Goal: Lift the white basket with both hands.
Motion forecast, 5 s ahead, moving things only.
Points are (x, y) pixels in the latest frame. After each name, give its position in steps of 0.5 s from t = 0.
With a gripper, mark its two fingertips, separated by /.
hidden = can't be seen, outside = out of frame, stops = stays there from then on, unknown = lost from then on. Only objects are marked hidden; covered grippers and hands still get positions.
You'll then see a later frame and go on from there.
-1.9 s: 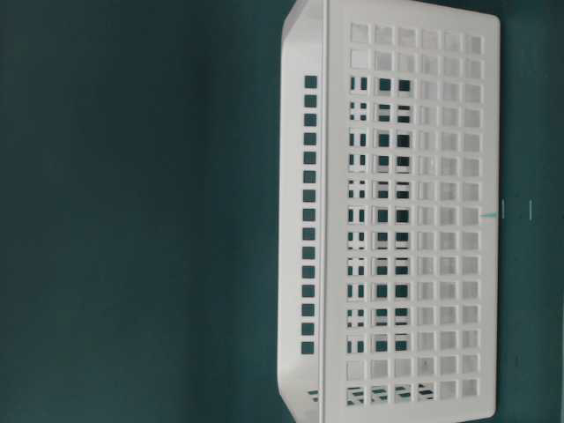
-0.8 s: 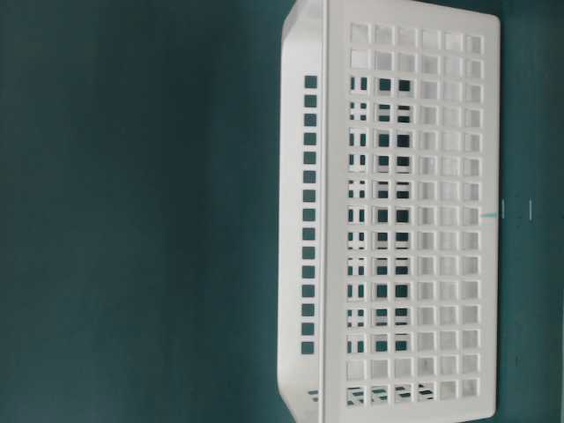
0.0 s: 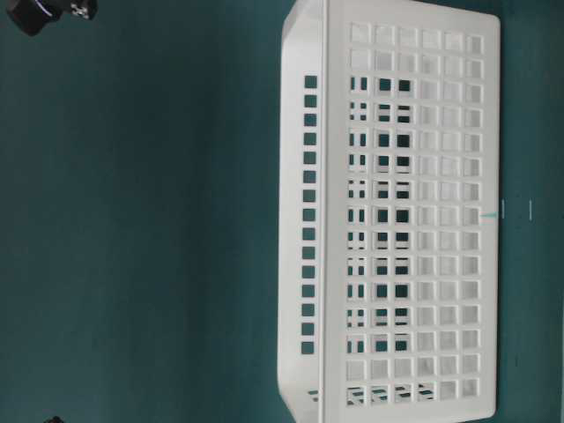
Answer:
white plastic basket: (387, 211) (387, 211) (387, 211) (387, 211) (387, 211) (387, 211) (387, 209) (367, 213) (380, 212) (396, 212) (414, 213)
left gripper: outside (218, 417)/(207, 421) (261, 389)/(251, 421) (325, 373)/(310, 421) (367, 364)/(349, 421) (367, 375)/(356, 421) (380, 387)/(378, 398) (358, 393)/(355, 405) (371, 402)/(369, 414) (386, 412)/(383, 419) (401, 421)/(398, 421)
right gripper: outside (234, 0)/(225, 0) (283, 44)/(277, 0) (338, 56)/(332, 0) (372, 64)/(366, 0) (374, 51)/(372, 2) (382, 43)/(381, 34) (361, 47)/(361, 39) (371, 40)/(370, 30) (388, 22)/(387, 16) (409, 0)/(408, 0)

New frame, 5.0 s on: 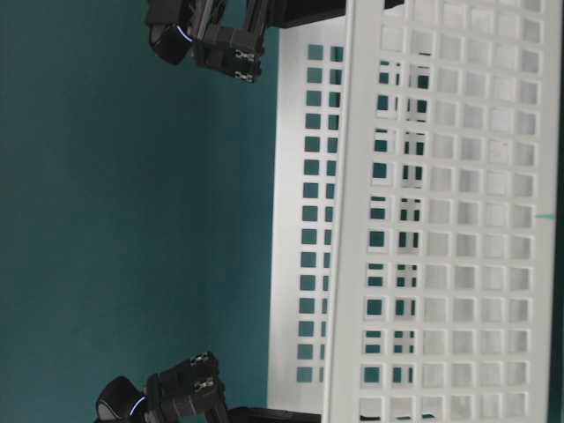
white plastic basket: (413, 212) (435, 216) (450, 214) (461, 217) (468, 221) (470, 219) (472, 217) (474, 216) stops
left gripper: (400, 421)/(397, 421) (411, 421)/(408, 421) (423, 421)/(420, 421) (441, 421)/(439, 421) (446, 421)/(443, 421) (449, 421)/(444, 421) (452, 421)/(445, 421) (452, 421)/(442, 421) (439, 420)/(425, 421) (431, 418)/(414, 421) outside
right gripper: (408, 0)/(407, 0) (426, 0)/(426, 0) (442, 0)/(441, 0) (446, 0)/(445, 0) (455, 0)/(454, 0) (460, 0)/(459, 0) (466, 0)/(464, 0) (468, 1)/(466, 0) (455, 7)/(450, 0) (395, 7)/(387, 0) (300, 0)/(289, 0)

